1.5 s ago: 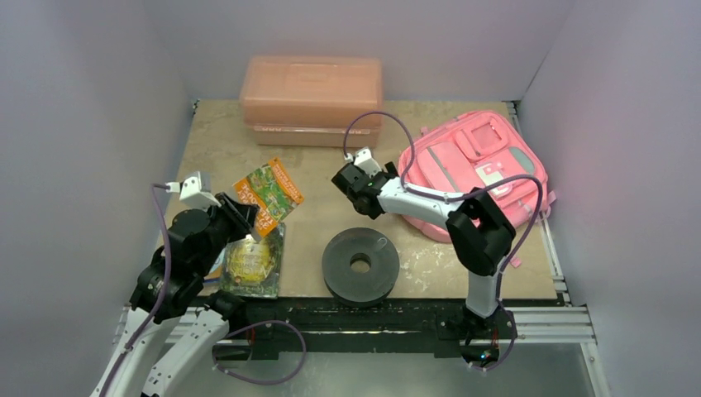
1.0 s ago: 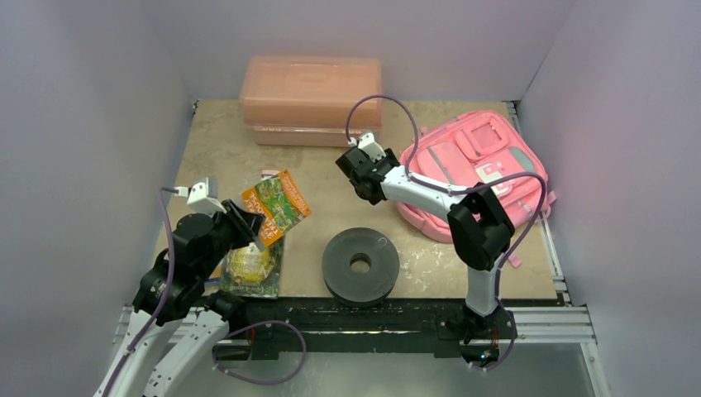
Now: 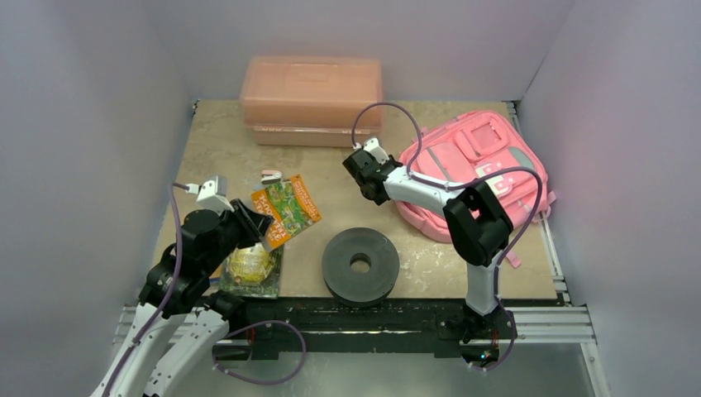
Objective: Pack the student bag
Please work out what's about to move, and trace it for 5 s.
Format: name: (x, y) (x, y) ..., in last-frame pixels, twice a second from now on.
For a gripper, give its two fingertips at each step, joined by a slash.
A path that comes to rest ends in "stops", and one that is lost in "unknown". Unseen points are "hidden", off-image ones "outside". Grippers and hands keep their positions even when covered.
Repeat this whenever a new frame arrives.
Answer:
orange and green book: (286, 211) (310, 207) (333, 203) (372, 198) (405, 172) hidden hidden (444, 182) hidden hidden hidden
pink backpack: (472, 175) (469, 177) (466, 179) (449, 182) (443, 180) (444, 178) (444, 179) (446, 180) (455, 179) (462, 177) (468, 176)
robot's left gripper: (267, 218)/(271, 216) (281, 218)/(284, 217) (312, 208)/(315, 207) (344, 198)/(346, 196) (383, 173)/(386, 171) (433, 175)/(436, 174) (445, 175)/(448, 172) (421, 186)/(441, 166) (373, 199)/(396, 182) (249, 200)/(279, 188) (232, 225)/(261, 209)
robot's right gripper: (401, 184)/(407, 181) (409, 180)/(409, 180) (412, 164)/(412, 164) (416, 132)/(416, 132) (420, 124)/(420, 124) (420, 122)/(420, 122) (420, 124)/(420, 124) (422, 123)/(422, 123) (424, 131)/(424, 131) (419, 161)/(422, 161) (391, 166)/(422, 163)

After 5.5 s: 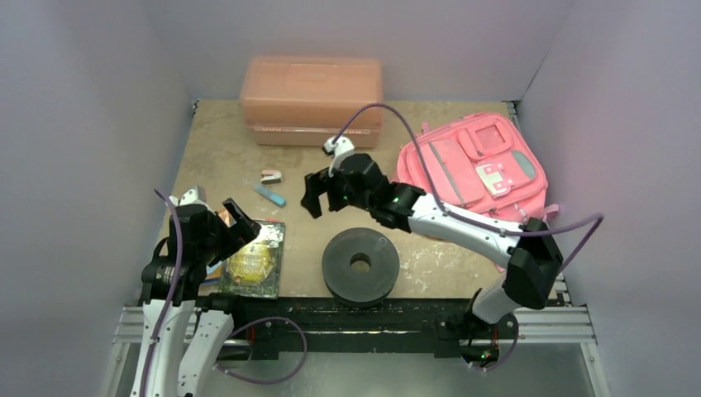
dark green and yellow book: (253, 259) (253, 259) (253, 259) (254, 258) (263, 255) (283, 249) (288, 247) (289, 247) (289, 244) stops
robot's left gripper: (232, 244)/(259, 225) (219, 244)/(246, 224) (217, 241)/(247, 221) (217, 240)/(241, 218) (240, 237)/(256, 218) (258, 224)/(274, 204) (256, 243)/(274, 225) (262, 248)/(277, 234) stops
robot's right gripper: (303, 201)/(329, 187) (271, 235)/(285, 227) (255, 248)/(264, 242) (260, 251)/(269, 245) (270, 240)/(278, 235) (288, 226)/(300, 218) (296, 223)/(310, 216) (297, 226)/(312, 223) (295, 219)/(308, 221) (294, 208)/(304, 212) (295, 213)/(304, 215)

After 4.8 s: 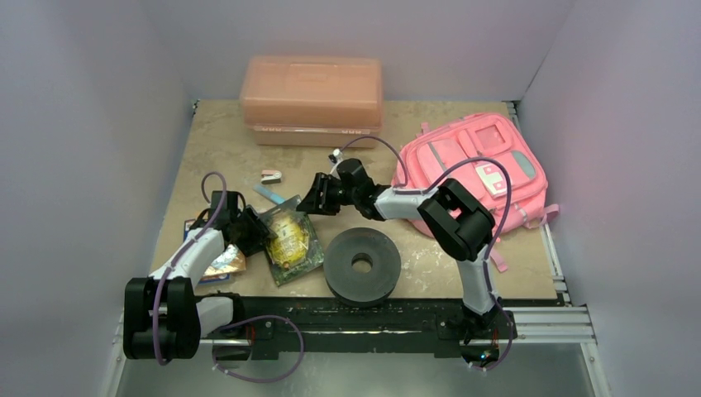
dark green and yellow book: (289, 240) (289, 242) (289, 243) (288, 249) (290, 247) (285, 247) (266, 245) (256, 235) (261, 233) (273, 247) (283, 260)
robot's left gripper: (267, 247)/(277, 237) (267, 248)/(276, 239) (265, 249)/(276, 238) (261, 245)/(278, 231) (263, 243)/(280, 228) (265, 243)/(280, 228) (257, 236)/(272, 221) (271, 229)/(283, 214) (269, 227)/(284, 210) (247, 224)/(267, 206) (244, 258)/(262, 236)
robot's right gripper: (296, 211)/(304, 214) (295, 214)/(302, 215) (299, 217)/(305, 218) (301, 230)/(316, 229) (300, 220)/(316, 222) (299, 216)/(311, 222) (289, 231)/(294, 235) (266, 217)/(270, 220) (269, 203)/(273, 205) (265, 197)/(271, 198) (310, 219)/(326, 214)

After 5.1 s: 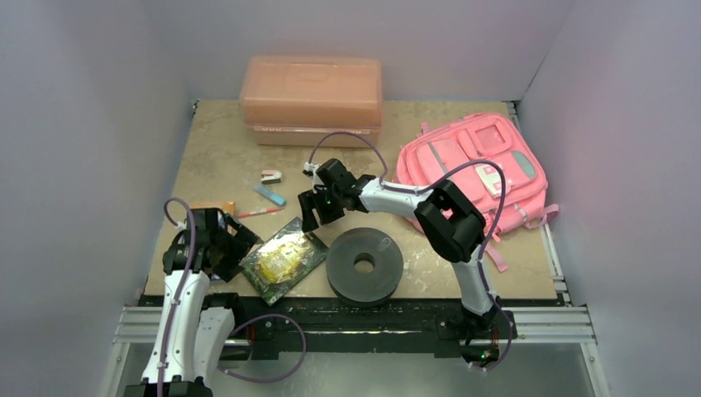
dark green and yellow book: (283, 260) (287, 250) (292, 239) (296, 227) (299, 224) (300, 222) (301, 221) (301, 220) (301, 219) (297, 214) (296, 216)
robot's left gripper: (244, 267)/(261, 243) (252, 290)/(265, 265) (265, 267)/(272, 252) (270, 238)/(276, 224) (268, 227)/(275, 211) (265, 241)/(277, 222) (264, 243)/(277, 225) (268, 243)/(280, 227) (272, 241)/(283, 225) (276, 244)/(288, 228) (274, 250)/(288, 235)
robot's right gripper: (305, 228)/(321, 221) (303, 229)/(317, 224) (301, 213)/(313, 209) (303, 201)/(322, 193) (309, 190)/(332, 176) (298, 226)/(317, 210) (317, 199)/(332, 193) (315, 200)/(331, 195) (321, 198)/(328, 197) (311, 179)/(311, 179) (312, 185)/(312, 185)

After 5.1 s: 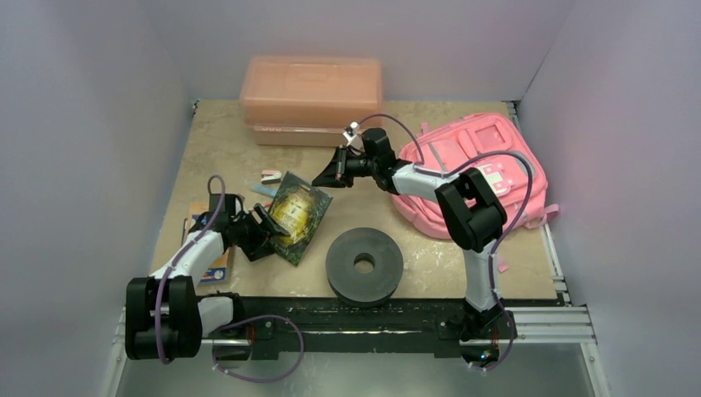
dark green and yellow book: (296, 217) (305, 223) (312, 228) (318, 230) (322, 232) (323, 232) (324, 232) (318, 224) (314, 213) (318, 194) (314, 195)
dark grey spool: (364, 265) (364, 265) (364, 265) (375, 265) (384, 265) stops
robot's left gripper: (275, 250)/(288, 235) (281, 251)/(294, 236) (284, 251)/(297, 236) (284, 251)/(297, 236) (290, 249)/(302, 233) (281, 241)/(296, 226) (284, 252)/(298, 236) (289, 244)/(298, 231) (284, 218)/(293, 203) (307, 187)/(315, 172) (307, 169)/(317, 152)
robot's right gripper: (312, 185)/(312, 185) (326, 196)/(326, 196) (338, 206)/(338, 206) (341, 210)/(345, 211) (340, 219)/(359, 220) (340, 213)/(363, 208) (339, 212)/(356, 207) (332, 205)/(344, 203) (318, 197)/(329, 197) (305, 190)/(316, 192) (313, 194)/(325, 195)

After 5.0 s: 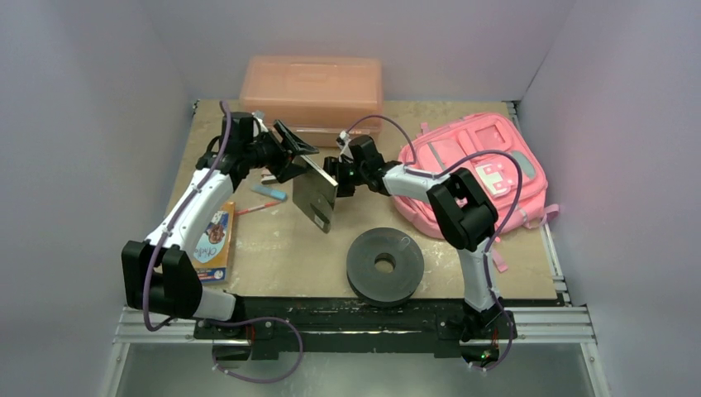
dark green and yellow book: (314, 195) (296, 215) (277, 238) (267, 250) (267, 250) (269, 249) (286, 238) (301, 229) (301, 229) (309, 228) (317, 220)
robot's left gripper: (307, 169)/(317, 152) (308, 184)/(323, 166) (301, 191)/(321, 177) (262, 240)/(282, 221) (248, 263)/(268, 238) (242, 265)/(261, 239) (255, 254)/(273, 229) (285, 237)/(306, 217) (258, 235)/(280, 215) (271, 239)/(289, 223) (283, 229)/(297, 215)
robot's right gripper: (313, 194)/(325, 195) (315, 196)/(328, 195) (311, 197)/(323, 198) (312, 219)/(328, 220) (303, 239)/(321, 231) (302, 242)/(319, 234) (306, 234)/(320, 231) (324, 213)/(338, 213) (324, 213)/(339, 213) (326, 212)/(340, 212) (330, 206)/(344, 205)

